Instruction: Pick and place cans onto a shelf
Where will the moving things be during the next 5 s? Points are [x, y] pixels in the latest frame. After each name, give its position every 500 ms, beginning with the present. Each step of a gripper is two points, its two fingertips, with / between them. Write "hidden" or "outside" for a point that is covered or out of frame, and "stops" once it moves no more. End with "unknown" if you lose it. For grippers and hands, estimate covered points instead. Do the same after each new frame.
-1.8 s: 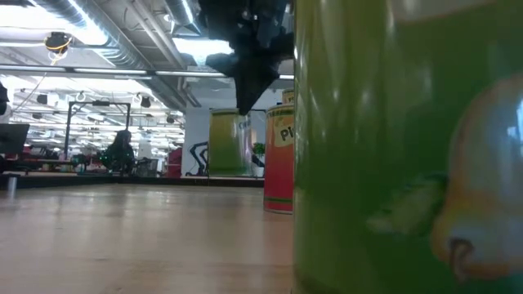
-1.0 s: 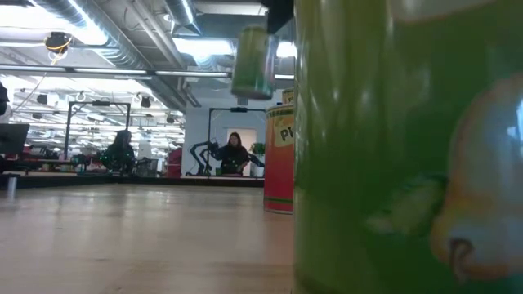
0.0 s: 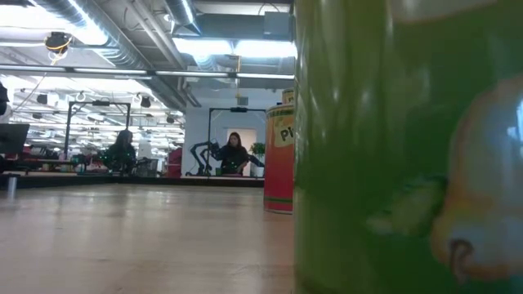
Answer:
robot's right gripper: outside [394, 0]/[394, 0] [432, 41]/[432, 41] [442, 70]/[442, 70] [438, 76]/[438, 76] [435, 82]/[435, 82] [433, 81]/[433, 81] [433, 81]/[433, 81] [431, 81]/[431, 81] [431, 81]/[431, 81] [426, 80]/[425, 79]

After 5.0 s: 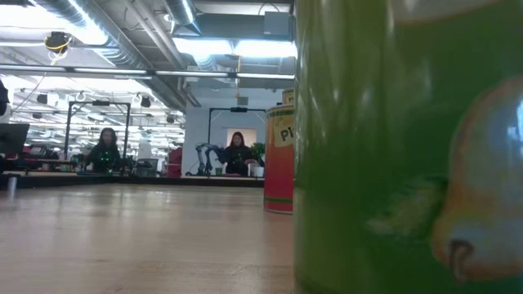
robot's left gripper: outside outside outside outside outside outside outside outside [271, 27]/[263, 22] [281, 78]/[271, 74] [289, 110]/[280, 107]
robot's right gripper: [426, 80]/[425, 79] [417, 61]/[417, 61] [422, 47]/[422, 47] [430, 79]/[430, 79] [429, 85]/[429, 85] [406, 38]/[405, 38] [400, 10]/[400, 10] outside outside outside outside

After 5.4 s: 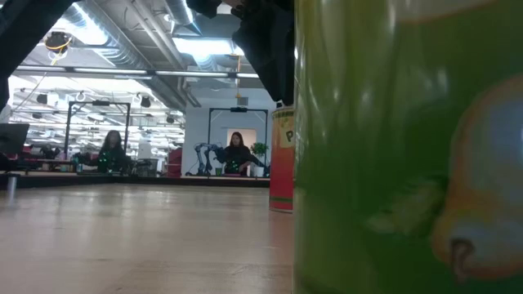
red pineapple can: [302, 159] [300, 159] [311, 158] hidden hidden hidden [307, 80] [297, 88] [300, 95] [305, 96] [308, 95]
robot's left gripper: [288, 107]/[280, 104] [288, 118]/[280, 115] [296, 129]/[289, 129] [300, 131]/[300, 131] [309, 79]/[309, 79] [304, 35]/[304, 35] [298, 45]/[298, 45] [281, 63]/[281, 63] [288, 66]/[288, 66] [290, 71]/[290, 71] [299, 65]/[299, 65]

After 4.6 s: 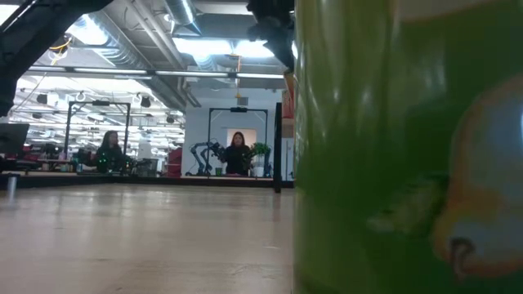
red pineapple can: [306, 96] [309, 95] [308, 95] [307, 95] [306, 95] hidden hidden [315, 160] stops
robot's left gripper: [293, 69]/[293, 69] [297, 65]/[297, 65] [292, 68]/[292, 68] [295, 66]/[295, 66] [294, 67]/[294, 67] [314, 39]/[314, 39] [315, 32]/[315, 31] [304, 55]/[303, 53] [274, 43]/[273, 40] outside outside
robot's right gripper: outside outside outside outside outside outside outside outside outside [383, 22]/[382, 23] [377, 37]/[376, 38]

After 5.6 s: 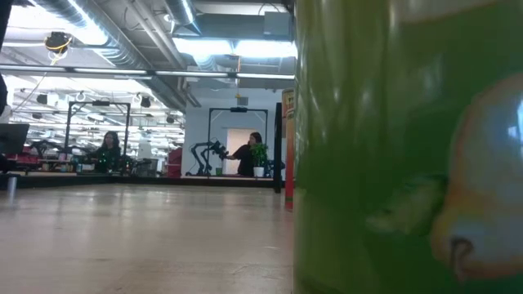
robot's right gripper: [326, 82]/[324, 87] [315, 117]/[314, 122] [316, 128]/[315, 132] [315, 145]/[314, 148] [306, 149]/[306, 149] [313, 131]/[313, 131] [327, 132]/[327, 132] [338, 97]/[338, 97] [348, 31]/[348, 31] [338, 18]/[338, 18] [349, 64]/[349, 64]

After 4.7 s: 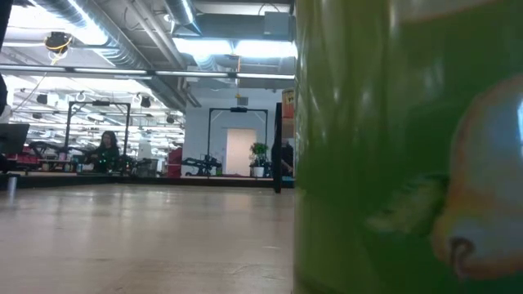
robot's right gripper: [340, 37]/[340, 37] [350, 73]/[350, 73] [355, 84]/[355, 84] [355, 86]/[355, 87] [356, 87]/[356, 87] [357, 87]/[357, 87] [357, 86]/[357, 87] [351, 75]/[352, 76] [329, 50]/[329, 50] [329, 73]/[329, 73] [337, 83]/[337, 83]

